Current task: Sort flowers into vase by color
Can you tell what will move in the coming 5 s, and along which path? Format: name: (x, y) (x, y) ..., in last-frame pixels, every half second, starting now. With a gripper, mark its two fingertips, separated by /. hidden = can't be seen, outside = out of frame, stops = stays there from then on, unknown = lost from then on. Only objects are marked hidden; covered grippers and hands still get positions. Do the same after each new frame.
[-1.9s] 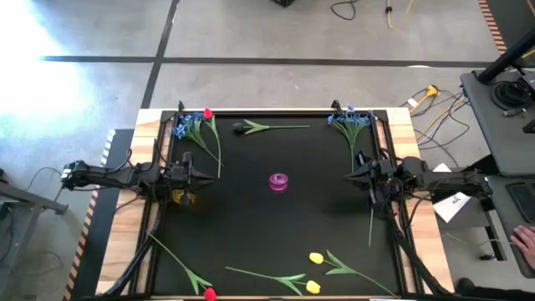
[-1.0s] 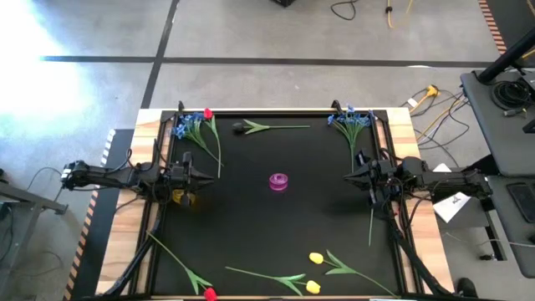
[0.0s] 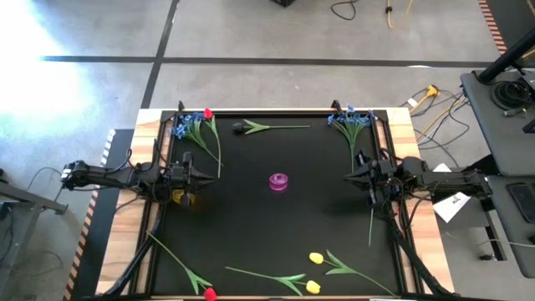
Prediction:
black tulip with bare stem: (374, 199) (374, 199) (374, 199) (374, 199) (374, 199) (374, 199) (355, 186) (324, 165) (300, 149) (287, 151) (283, 158)
left gripper: (215, 180)/(215, 177) (215, 180)/(215, 177) (215, 180)/(215, 177) (213, 178)/(212, 175) (201, 168)/(198, 162) (190, 158)/(184, 149) (186, 150)/(178, 141) (186, 144)/(178, 137) (198, 147)/(182, 135) (207, 153)/(188, 137) (212, 154)/(191, 139)
right gripper: (344, 178)/(344, 176) (344, 178)/(344, 176) (342, 180)/(342, 176) (344, 183)/(345, 173) (356, 179)/(360, 170) (367, 174)/(374, 168) (355, 163)/(361, 158) (327, 147)/(330, 143) (306, 134)/(307, 131) (291, 137)/(291, 133) (281, 150)/(281, 146)

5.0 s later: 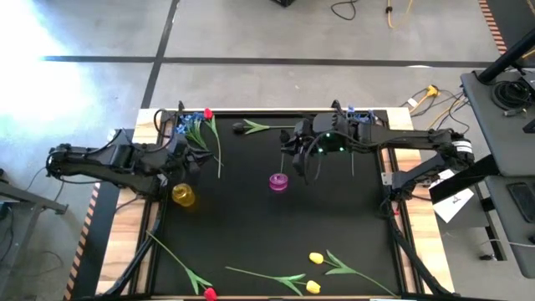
black tulip with bare stem: (283, 158) (293, 154) (302, 164) (293, 157) (294, 154) (301, 156) stops
blue flower bunch: (350, 132) (350, 132) (350, 132) (350, 132) (350, 132) (350, 132) (350, 133) (346, 123) (348, 94) (340, 116) (316, 145)
left gripper: (212, 154)/(191, 139) (208, 151)/(187, 135) (208, 150)/(187, 135) (207, 147)/(185, 133) (205, 143)/(183, 130) (203, 140)/(181, 128) (197, 133)/(177, 122) (194, 126)/(175, 117) (195, 129)/(177, 117) (205, 146)/(186, 133) (216, 164)/(203, 154)
right gripper: (281, 150)/(281, 146) (310, 150)/(313, 136) (327, 149)/(329, 130) (333, 142)/(337, 128) (338, 136)/(346, 127) (342, 136)/(357, 132) (347, 139)/(355, 138) (344, 131)/(348, 130) (340, 111)/(343, 108) (333, 136)/(335, 132) (316, 164)/(318, 160)

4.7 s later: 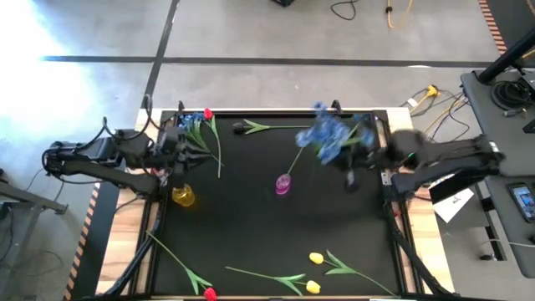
blue flower bunch: (333, 140) (305, 149) (283, 156) (280, 153) (274, 168) (275, 182) (271, 185) stops
left gripper: (211, 156)/(192, 143) (219, 170)/(210, 162) (227, 184)/(226, 179) (230, 194)/(230, 190) (228, 191)/(228, 187) (218, 174)/(217, 170) (212, 162)/(210, 159) (210, 156)/(207, 153) (212, 155)/(210, 152) stops
right gripper: (329, 160)/(330, 156) (308, 167)/(310, 163) (290, 172)/(293, 168) (287, 170)/(290, 166) (283, 179)/(292, 164) (284, 178)/(294, 162) (294, 152)/(301, 137) (298, 134)/(303, 118) (290, 134)/(293, 119) (282, 134)/(284, 119) (282, 131)/(283, 124)

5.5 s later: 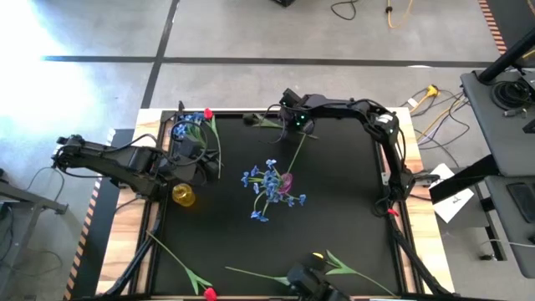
black tulip with leaves: (276, 126) (313, 142) (314, 142) (314, 142) (312, 129) (312, 87) (313, 73) (300, 112) (290, 140) (288, 148) (286, 152)
left gripper: (217, 155)/(214, 152) (217, 156)/(216, 153) (218, 157)/(217, 154) (219, 157)/(217, 155) (220, 158)/(218, 155) (220, 159)/(219, 156) (221, 159)/(220, 156) (222, 162)/(220, 159) (223, 166)/(222, 163) (225, 170)/(223, 166) (223, 171)/(222, 168)
right gripper: (284, 130)/(285, 126) (320, 145)/(322, 142) (310, 143)/(313, 134) (302, 140)/(305, 134) (301, 126)/(304, 123) (307, 88)/(310, 85) (310, 72)/(313, 69) (296, 108)/(297, 104) (286, 136)/(287, 132) (284, 145)/(286, 141) (282, 151)/(286, 145)

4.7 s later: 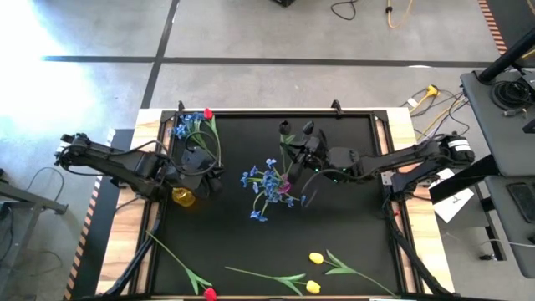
blue flower bunch: (194, 134) (194, 134) (194, 134) (194, 134) (194, 134) (194, 131) (195, 128) (196, 124) (217, 116) (253, 135) (283, 141)
left gripper: (225, 171)/(223, 167) (222, 172)/(220, 169) (218, 170)/(216, 166) (216, 162)/(207, 156) (211, 151)/(200, 149) (207, 145)/(197, 145) (203, 141)/(196, 141) (199, 137)/(195, 137) (217, 134)/(214, 130) (250, 149)/(248, 145) (280, 151)/(279, 147)
right gripper: (281, 146)/(283, 143) (283, 155)/(289, 146) (288, 160)/(296, 148) (294, 162)/(302, 148) (296, 166)/(303, 151) (298, 166)/(304, 151) (300, 164)/(307, 149) (302, 162)/(309, 147) (301, 160)/(309, 144) (299, 162)/(306, 147) (299, 164)/(306, 149)

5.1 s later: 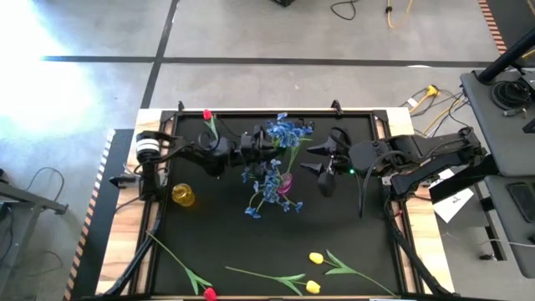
blue flower bunch: (287, 141) (292, 144) (290, 145) (292, 149) (293, 151) (295, 151) (302, 147) stops
left gripper: (283, 151)/(283, 147) (288, 153)/(288, 149) (287, 154)/(286, 150) (287, 155)/(286, 151) (284, 158)/(283, 149) (272, 164)/(270, 145) (250, 162)/(247, 148) (237, 147)/(229, 140) (223, 133)/(212, 132) (222, 128)/(214, 128) (224, 125)/(220, 125)

